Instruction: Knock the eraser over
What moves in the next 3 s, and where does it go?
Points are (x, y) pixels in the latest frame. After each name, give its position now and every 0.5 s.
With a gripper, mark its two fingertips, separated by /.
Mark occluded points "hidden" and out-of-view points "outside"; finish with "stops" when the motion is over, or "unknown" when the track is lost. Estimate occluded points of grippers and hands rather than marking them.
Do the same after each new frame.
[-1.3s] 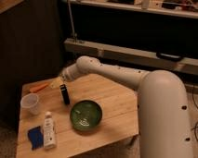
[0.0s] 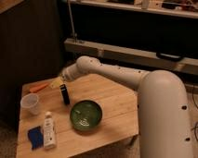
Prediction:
black whiteboard eraser: (65, 94) (65, 94) (65, 94) (65, 94) (65, 94) (65, 94) (59, 98)
robot's right gripper: (49, 85)/(62, 74) (50, 85)/(62, 74) (60, 80)/(71, 72) (81, 81)/(85, 79) (83, 84)/(83, 83) (67, 83)/(68, 83) (53, 82)/(53, 82)

